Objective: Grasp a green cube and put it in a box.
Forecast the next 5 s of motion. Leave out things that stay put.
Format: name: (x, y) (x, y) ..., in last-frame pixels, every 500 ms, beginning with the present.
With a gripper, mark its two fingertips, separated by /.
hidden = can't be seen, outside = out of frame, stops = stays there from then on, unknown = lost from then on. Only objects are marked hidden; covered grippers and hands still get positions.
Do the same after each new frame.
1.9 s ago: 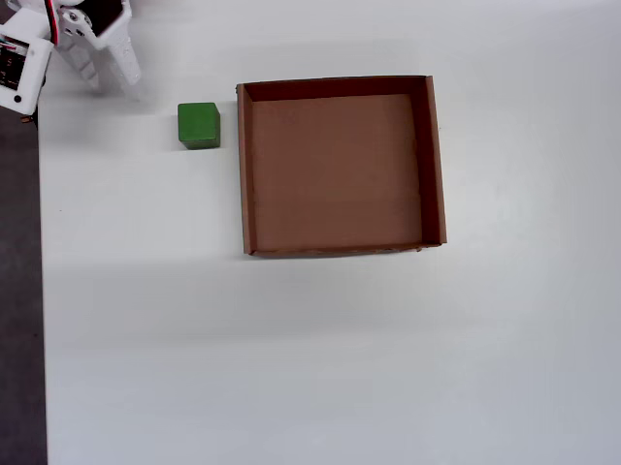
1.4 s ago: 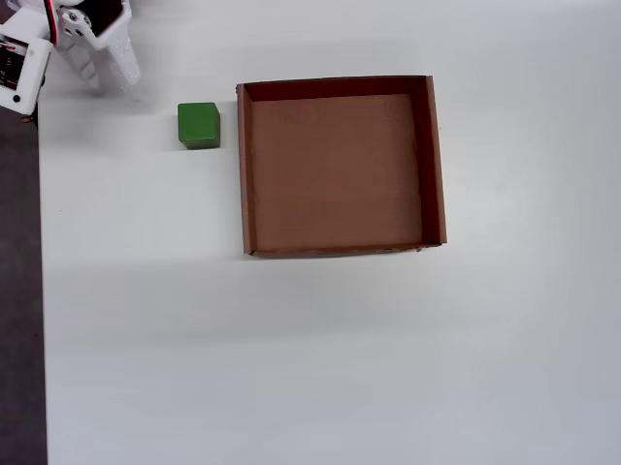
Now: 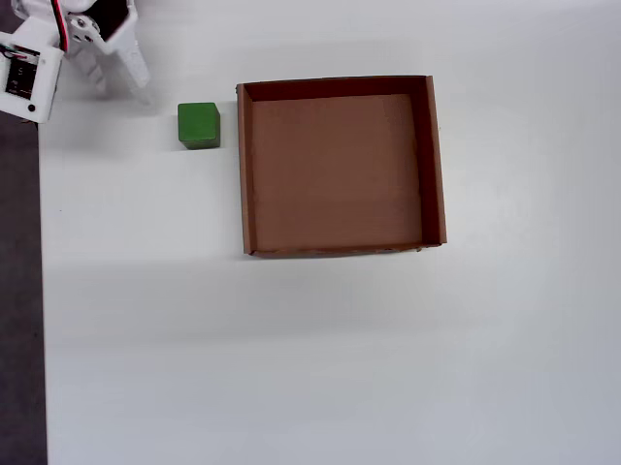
gripper: (96, 93)/(111, 105) (104, 110)/(122, 118) (127, 121)/(148, 126) (146, 129)/(167, 132) (155, 136)/(177, 138) (165, 160)/(188, 153) (178, 149)/(196, 135) (186, 168)/(200, 150) (192, 172)/(207, 153) (201, 162)/(218, 135) (198, 157)/(217, 127)

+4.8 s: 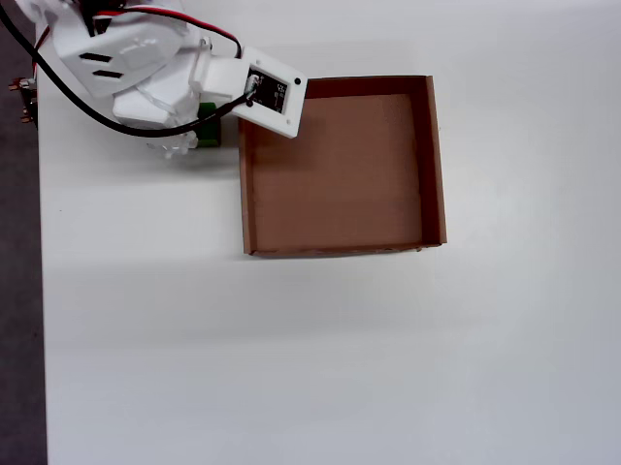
green cube: (199, 126) (199, 126) (199, 126) (199, 126) (199, 126) (199, 128) (200, 131) (200, 133) (200, 134) (193, 107) (199, 86)
gripper: (201, 160)/(220, 129) (198, 171)/(216, 142) (200, 172)/(218, 143) (199, 163)/(216, 134) (199, 164)/(212, 142) (199, 168)/(210, 149) (201, 171)/(211, 155) (202, 172)/(213, 154) (202, 172)/(209, 161) (195, 142)/(201, 131) (202, 119)/(208, 108)

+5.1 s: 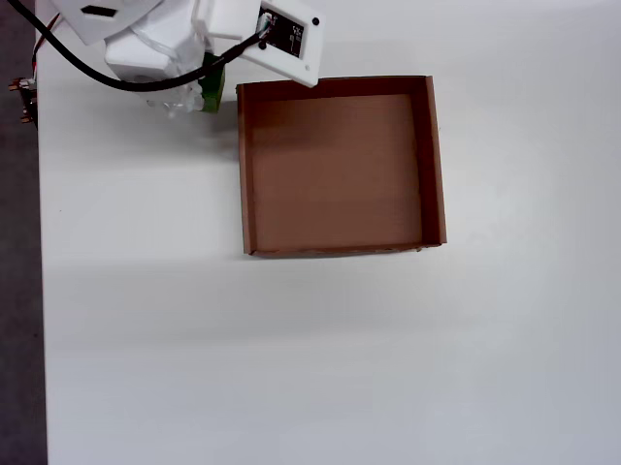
green cube: (202, 84) (228, 95) (255, 107) (275, 118) (289, 127) (298, 132) (303, 138) stops
gripper: (205, 119)/(211, 108) (228, 130)/(235, 118) (252, 137)/(263, 128) (272, 151)/(283, 142) (290, 156)/(301, 148) (298, 161)/(308, 153) (305, 170)/(314, 162) (306, 171)/(315, 164) (301, 169)/(317, 156) (183, 153)/(207, 149) (103, 72)/(120, 82)

